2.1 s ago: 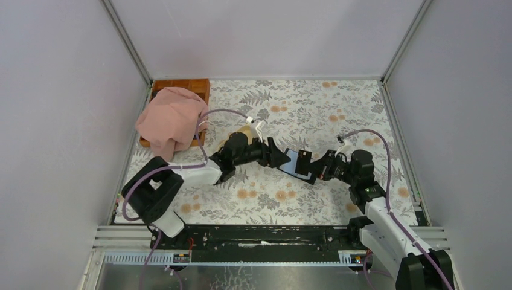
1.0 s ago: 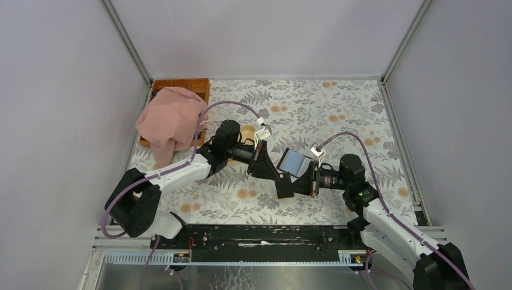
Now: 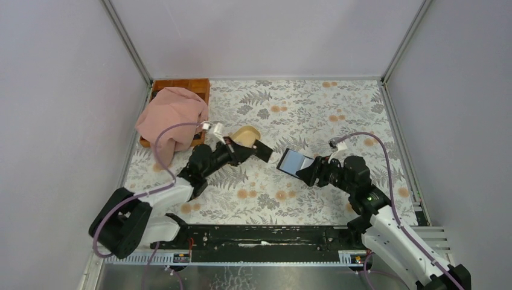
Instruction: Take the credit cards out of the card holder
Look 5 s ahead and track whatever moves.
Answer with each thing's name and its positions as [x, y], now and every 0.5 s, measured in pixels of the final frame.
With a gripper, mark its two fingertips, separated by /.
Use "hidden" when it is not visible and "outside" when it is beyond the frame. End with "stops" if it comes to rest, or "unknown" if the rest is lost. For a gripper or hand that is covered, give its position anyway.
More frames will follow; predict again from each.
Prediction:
black credit card: [262, 151] [231, 147] [227, 149] [230, 148] [232, 149] [231, 150] [231, 151] [232, 150] [234, 149] stops
robot's left gripper: [255, 149]/[255, 149] [223, 148]/[223, 148] [223, 150]/[223, 150] [226, 151]/[226, 151] [227, 152]/[229, 151] [220, 156]/[222, 152] [224, 159]/[225, 157] [226, 155]/[226, 155] [227, 160]/[227, 160] [236, 155]/[236, 155] [237, 138]/[237, 138]

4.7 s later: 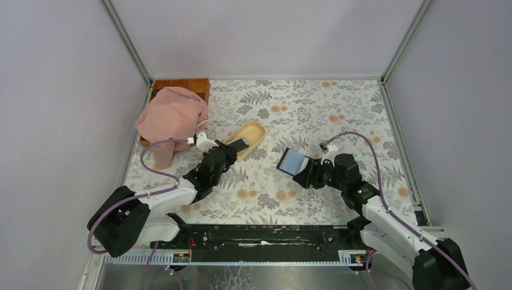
black credit card: [237, 146] [237, 146] [239, 123] [240, 106] [241, 101] stops
robot's left gripper: [236, 148]/[236, 148] [238, 146]/[238, 146] [244, 149]/[244, 149] [240, 143]/[242, 142] [233, 141]/[233, 141] [249, 125]/[258, 123] [266, 158]/[269, 159] [247, 161]/[250, 161] [249, 153]/[252, 152] [251, 167]/[254, 167] [245, 170]/[248, 170]
robot's right gripper: [293, 177]/[303, 175] [294, 177]/[303, 175] [294, 177]/[303, 175] [294, 177]/[303, 176] [290, 151]/[290, 151] [292, 156]/[301, 155] [293, 164]/[307, 163] [294, 166]/[307, 165] [296, 167]/[307, 167] [283, 164]/[298, 162] [284, 165]/[294, 163]

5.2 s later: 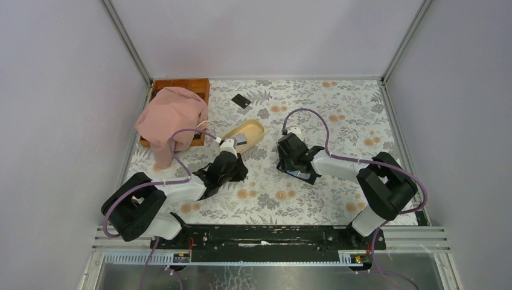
robot's left gripper: [245, 170]/[248, 170] [246, 171]/[248, 171] [254, 172]/[257, 172] [265, 170]/[269, 170] [287, 166]/[290, 166] [307, 169]/[310, 170] [318, 175]/[321, 176] [315, 183]/[318, 184] [285, 163]/[291, 165] [286, 171]/[293, 171] [295, 168]/[298, 168]
robot's right gripper: [284, 166]/[295, 164] [288, 163]/[288, 163] [294, 167]/[295, 166] [306, 171]/[310, 171] [317, 173]/[328, 175] [320, 169]/[332, 172] [321, 166]/[333, 169] [321, 167]/[332, 170] [314, 170]/[314, 170] [309, 168]/[309, 168] [308, 168]/[308, 168]

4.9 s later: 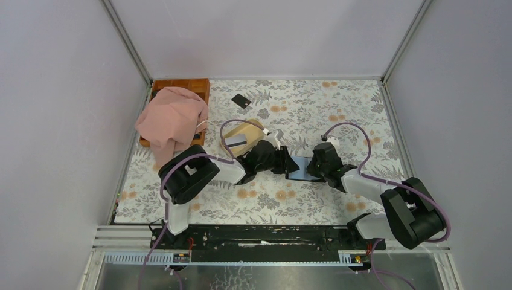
robot's left gripper: [294, 167]/[298, 167] [294, 167]/[298, 168] [292, 165]/[296, 165] [292, 168]/[296, 168] [294, 167]/[298, 166] [304, 173]/[307, 172] [308, 174]/[310, 173] [295, 170]/[297, 169] [292, 169]/[299, 168] [289, 163]/[300, 162] [285, 165]/[298, 163]

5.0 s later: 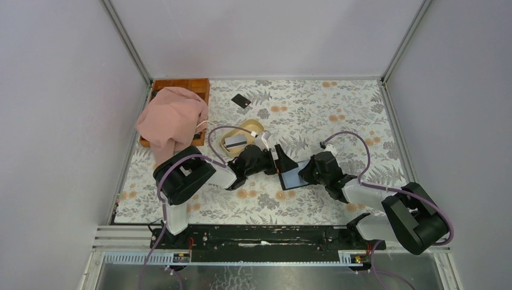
robot's left gripper: [285, 166]/[297, 164] [289, 170]/[289, 170] [285, 173]/[285, 173] [284, 175]/[284, 175] [287, 169]/[287, 169] [288, 166]/[288, 166] [290, 165]/[290, 165] [291, 165]/[291, 165] [309, 167]/[309, 167] [313, 178]/[313, 178] [310, 182]/[310, 182]
robot's right gripper: [300, 173]/[300, 173] [300, 173]/[300, 173] [300, 173]/[300, 173] [300, 173]/[300, 173] [300, 173]/[300, 173] [301, 173]/[301, 173] [301, 174]/[301, 174] [302, 174]/[302, 174] [301, 176]/[301, 176] [305, 183]/[305, 183] [315, 178]/[315, 178]

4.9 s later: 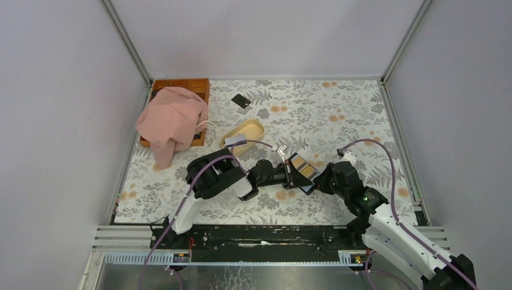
black card holder with blue sleeves: [301, 173] [301, 174] [301, 170] [303, 165] stops
robot's left gripper: [312, 181]/[312, 181] [284, 159]/[287, 159] [271, 154]/[284, 154] [264, 152]/[279, 152] [289, 150]/[289, 151] [291, 158]/[299, 157] [295, 159]/[302, 157] [295, 160]/[302, 158] [297, 159]/[305, 156] [301, 158]/[309, 157] [304, 161]/[307, 160]
robot's right gripper: [315, 180]/[315, 180] [309, 184]/[309, 184] [300, 188]/[300, 188] [313, 178]/[313, 178] [318, 165]/[318, 165] [317, 161]/[317, 161] [318, 160]/[318, 160] [315, 158]/[315, 158] stops

